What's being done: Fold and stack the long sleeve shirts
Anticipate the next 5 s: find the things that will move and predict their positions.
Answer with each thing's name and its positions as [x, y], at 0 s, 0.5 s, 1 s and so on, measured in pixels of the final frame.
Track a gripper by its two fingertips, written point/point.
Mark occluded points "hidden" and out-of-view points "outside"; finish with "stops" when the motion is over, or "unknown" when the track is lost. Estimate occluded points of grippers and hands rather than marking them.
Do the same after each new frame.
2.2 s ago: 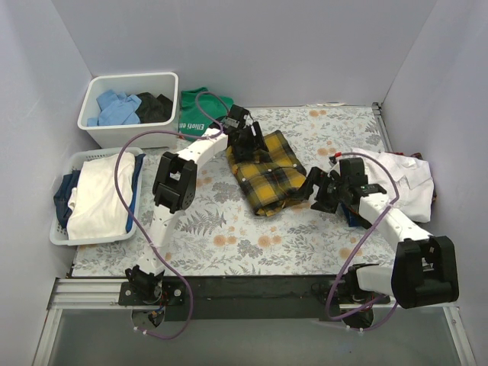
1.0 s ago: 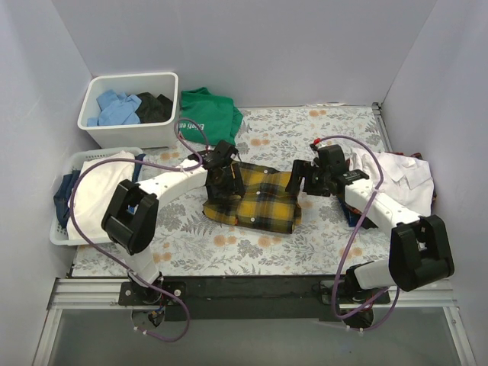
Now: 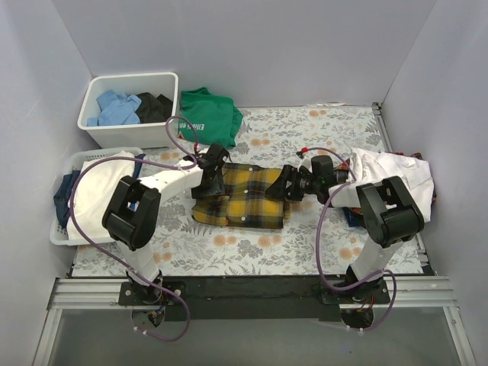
yellow plaid shirt: [240, 196] [239, 196] [241, 199] [257, 196] [299, 164] [308, 137] [286, 171] [273, 186] stops
robot's left gripper: [201, 197]/[216, 195] [204, 201]/[216, 199] [202, 201]/[217, 199] [197, 166]/[220, 161] [192, 160]/[216, 154] [177, 159]/[202, 148] [153, 154]/[178, 139] [179, 160]/[202, 151] [247, 185]/[266, 184] [266, 193]/[278, 193] [243, 225]/[255, 225]
robot's right gripper: [266, 194]/[278, 197] [258, 196]/[266, 199] [264, 202]/[264, 202] [286, 201]/[286, 201] [332, 154]/[332, 154] [295, 156]/[295, 156] [248, 214]/[255, 198] [275, 178]/[296, 168] [292, 181]/[308, 180] [297, 169]/[311, 171] [297, 161]/[310, 163]

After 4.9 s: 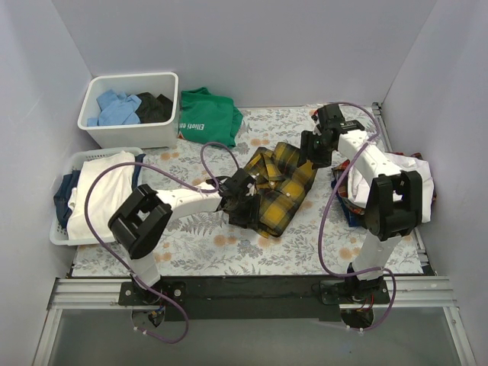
yellow plaid shirt: [274, 189] [276, 188] [266, 198] [231, 205] [231, 205] [231, 205] [231, 205] [231, 205] [231, 205] [231, 205] [225, 196]
robot's left gripper: [246, 226]/[258, 227] [220, 218]/[236, 217] [218, 194]/[239, 191] [207, 209]/[228, 205] [189, 224]/[209, 219] [186, 229]/[205, 222] [179, 208]/[201, 198] [184, 191]/[199, 184] [186, 199]/[198, 194] [193, 195]/[195, 194] [190, 175]/[192, 174]
robot's right gripper: [298, 165]/[312, 167] [294, 160]/[306, 162] [290, 197]/[302, 199] [246, 194]/[259, 196] [264, 188]/[285, 185] [260, 190]/[273, 187] [276, 187]/[279, 187] [276, 188]/[278, 188] [275, 182]/[276, 182] [275, 182]/[276, 182] [269, 175]/[273, 175]

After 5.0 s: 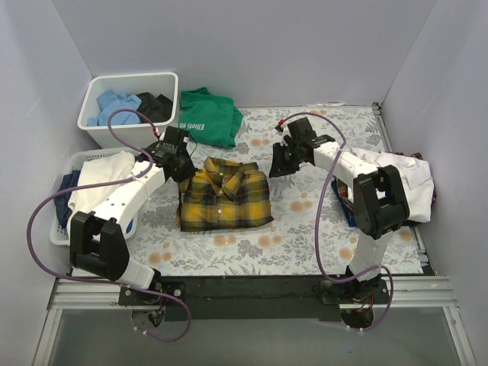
yellow plaid shirt: [225, 196] [224, 197] [224, 197] [224, 197] [224, 197] [218, 198] [219, 199] [256, 188] [330, 162] [364, 158] [378, 163]
robot's left gripper: [190, 176]/[192, 175] [182, 181]/[185, 180] [174, 185]/[182, 182] [169, 187]/[183, 180] [166, 188]/[183, 180] [167, 195]/[184, 187] [166, 194]/[184, 186] [167, 185]/[185, 177] [171, 184]/[189, 176] stops
robot's right gripper: [270, 175]/[274, 175] [254, 172]/[259, 171] [252, 183]/[257, 182] [257, 180]/[266, 179] [256, 192]/[272, 193] [244, 191]/[253, 193] [246, 197]/[246, 197] [298, 186]/[298, 186] [358, 152]/[358, 152] [398, 155]/[398, 155] [429, 165]/[429, 165]

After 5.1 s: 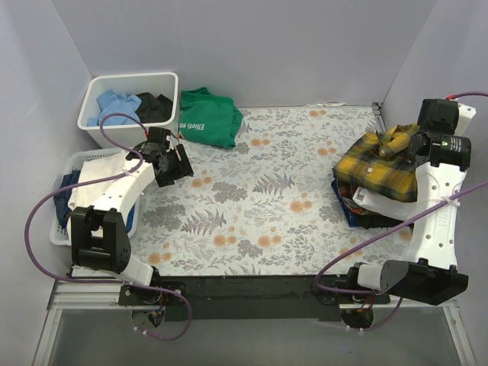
yellow plaid shirt: [380, 164] [375, 173] [375, 175] [374, 175] [374, 175] [374, 175] [374, 173] [377, 171] [380, 173] [383, 176] [386, 179]
robot's left gripper: [174, 182]/[192, 175] [175, 182]/[193, 174] [178, 183]/[196, 175] [182, 185]/[200, 176] [185, 183]/[203, 175] [186, 181]/[204, 174] [186, 181]/[205, 174] [185, 182]/[204, 174] [185, 182]/[204, 174] [182, 181]/[207, 172] [175, 167]/[201, 159]
robot's right gripper: [430, 165]/[430, 165] [423, 167]/[442, 178] [394, 152]/[413, 162] [390, 203]/[411, 217] [396, 206]/[417, 221] [392, 206]/[408, 217] [401, 206]/[401, 206] [423, 201]/[423, 201] [419, 215]/[433, 227] [415, 192]/[439, 214] [355, 160]/[383, 171]

